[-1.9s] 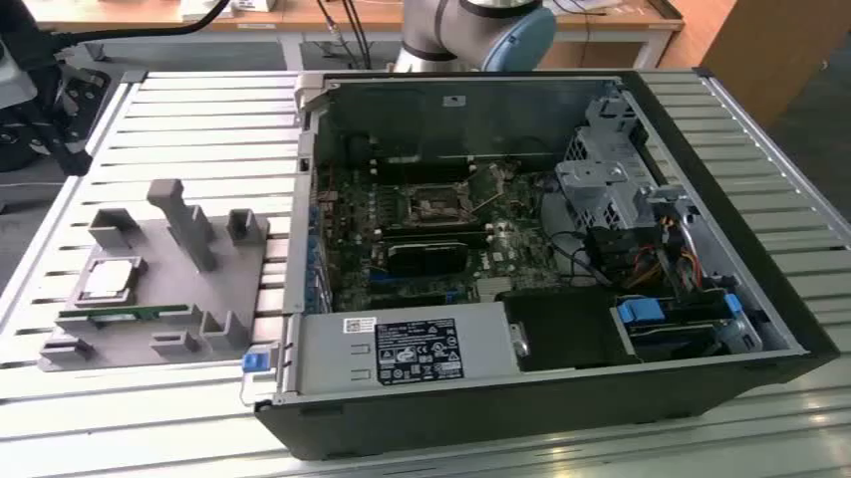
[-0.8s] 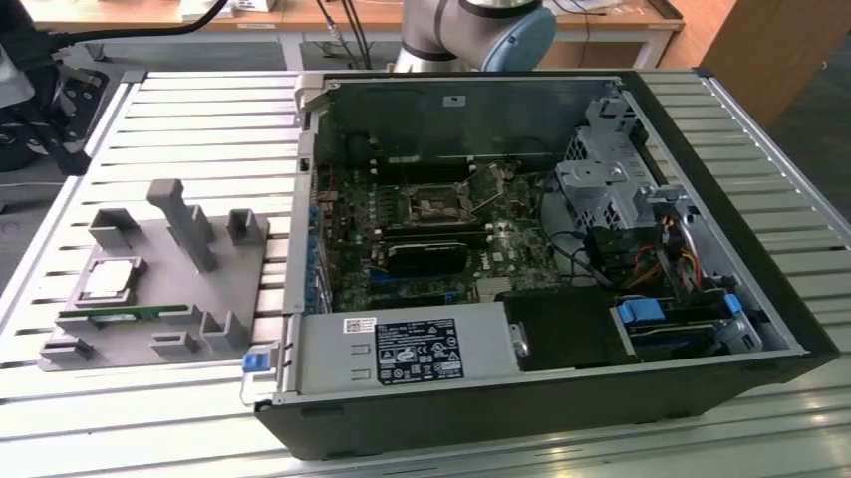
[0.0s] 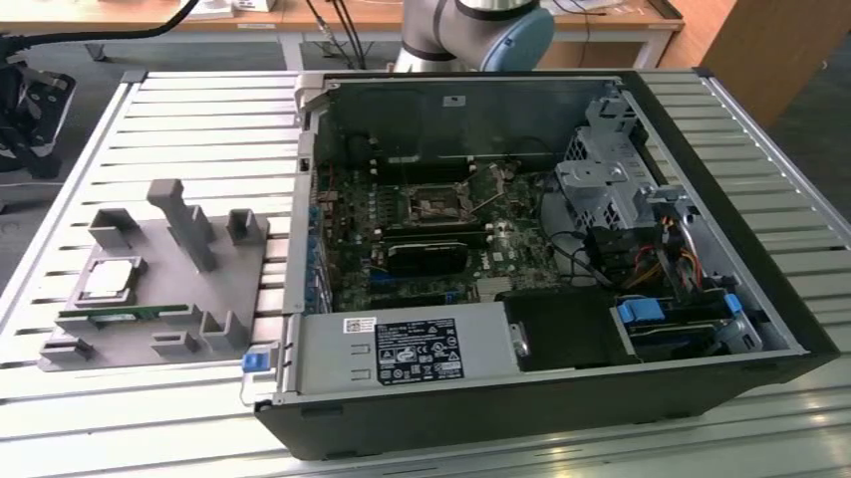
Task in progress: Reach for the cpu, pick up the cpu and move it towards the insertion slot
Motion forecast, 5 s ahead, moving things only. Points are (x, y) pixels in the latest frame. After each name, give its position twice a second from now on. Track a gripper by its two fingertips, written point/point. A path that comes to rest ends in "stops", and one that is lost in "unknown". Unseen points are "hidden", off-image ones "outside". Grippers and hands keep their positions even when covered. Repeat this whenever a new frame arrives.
black two-finger gripper: (40, 178)/(53, 165) (33, 183)/(56, 173) (23, 191)/(64, 186) (12, 198)/(79, 192) (7, 203)/(90, 198) (10, 209)/(93, 203) (13, 217)/(96, 212) (16, 226)/(98, 220) (21, 232)/(101, 227) (25, 239)/(105, 234) (30, 245)/(108, 240)

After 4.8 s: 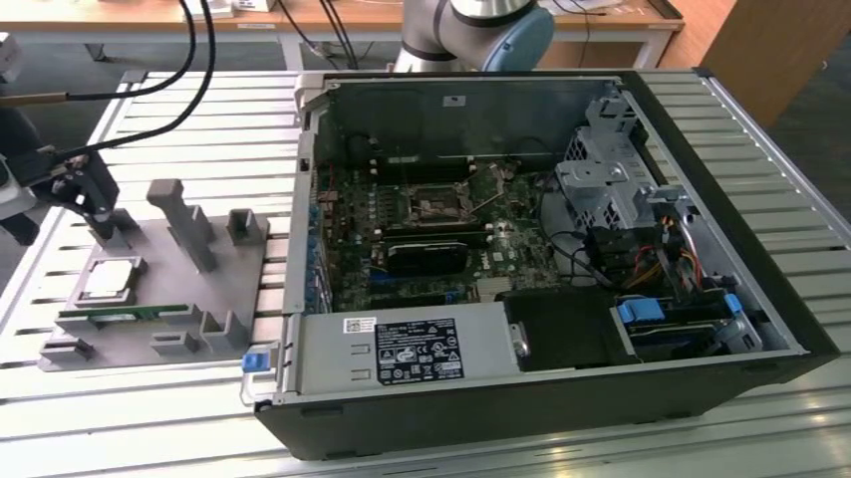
black two-finger gripper: (28, 243)/(106, 238) (33, 249)/(110, 244) (38, 255)/(114, 250) (42, 260)/(118, 255) (47, 264)/(121, 259) (51, 268)/(125, 263) (55, 273)/(128, 267) (58, 275)/(130, 270) (60, 277)/(132, 271) stops

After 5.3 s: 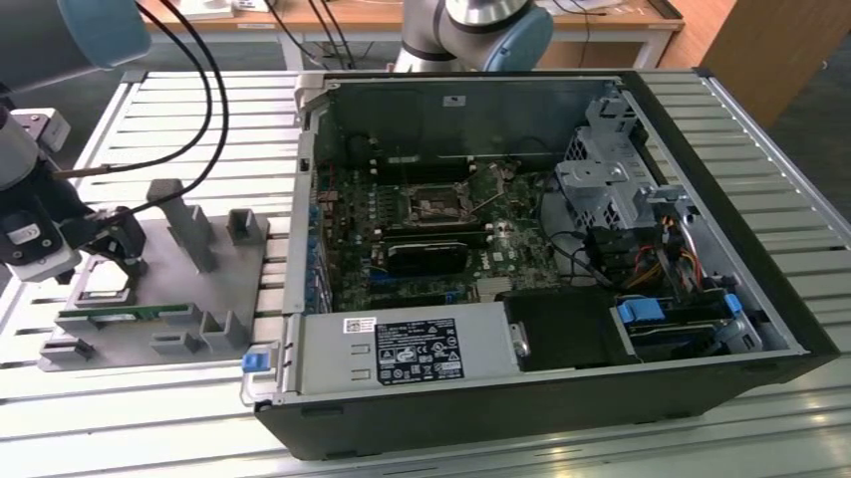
black two-finger gripper: (65, 283)/(137, 276) (68, 284)/(137, 277) (71, 285)/(138, 278) (74, 286)/(138, 279) (76, 287)/(138, 280) stops

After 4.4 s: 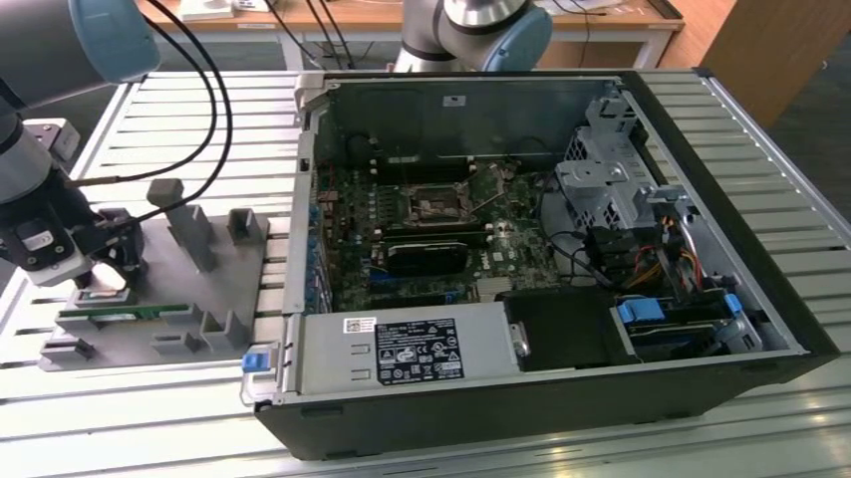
silver square CPU: (109, 278) (107, 275) (104, 272) (102, 269) (99, 266) (97, 265) (96, 263) (94, 261) (92, 259) (89, 256) (87, 254)
black two-finger gripper: (82, 287)/(134, 281) (80, 284)/(132, 279) (78, 281)/(129, 277) (76, 278)/(127, 274) (74, 276)/(125, 272) (72, 275)/(123, 271) (70, 273)/(121, 269) (69, 271)/(119, 267) (66, 270)/(117, 266) (64, 267)/(115, 263) (61, 265)/(112, 261)

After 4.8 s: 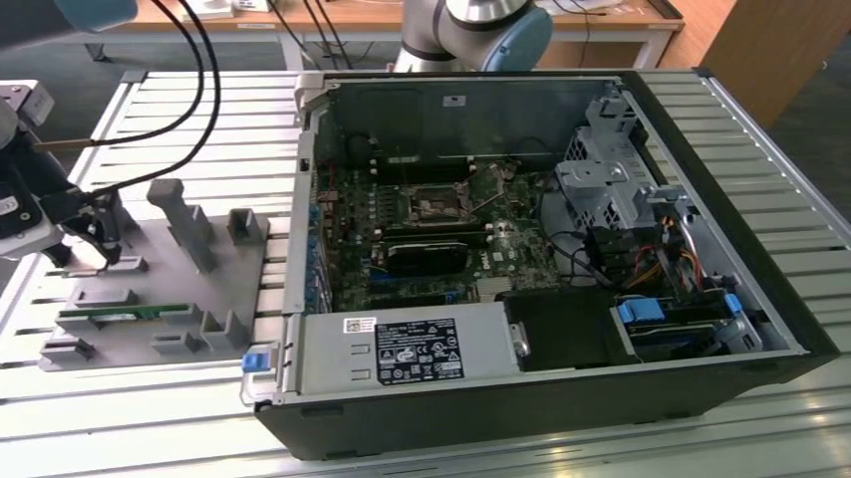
silver square CPU: (88, 255) (85, 253) (82, 251) (79, 248) (76, 246) (74, 244) (73, 242) (70, 240) (68, 237) (66, 234) (61, 230)
black two-finger gripper: (62, 266)/(113, 262) (60, 263)/(111, 259) (57, 261)/(109, 257) (55, 259)/(107, 255) (52, 257)/(106, 253) (51, 254)/(104, 251) (49, 252)/(102, 249) (47, 250)/(100, 247) (44, 247)/(98, 245) (42, 245)/(96, 242) (37, 241)/(92, 238)

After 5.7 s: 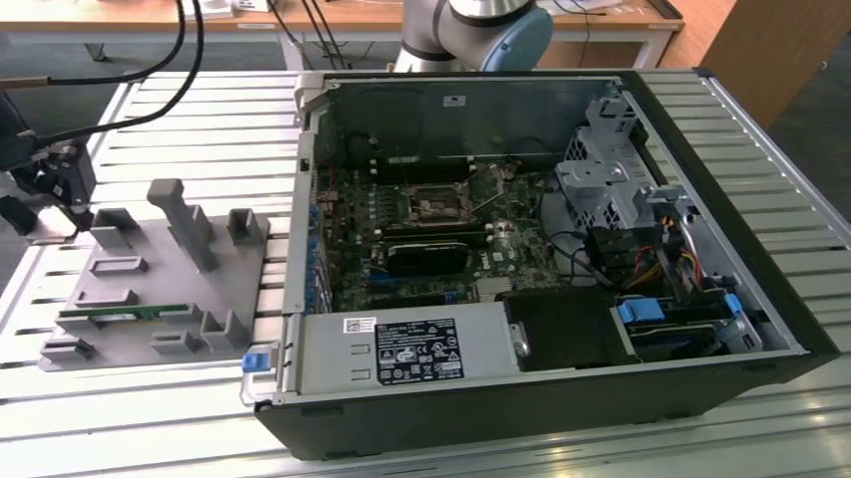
silver square CPU: (53, 223) (47, 216) (40, 210) (32, 202) (24, 194) (16, 187) (12, 179) (8, 171) (3, 164) hidden hidden
black two-finger gripper: (27, 232)/(84, 230) (19, 226)/(78, 223) (11, 219)/(72, 216) (4, 211)/(66, 209) (1, 204)/(59, 200) (0, 197)/(52, 191) (0, 190)/(45, 184) (0, 183)/(38, 176) (0, 177)/(31, 169) outside outside

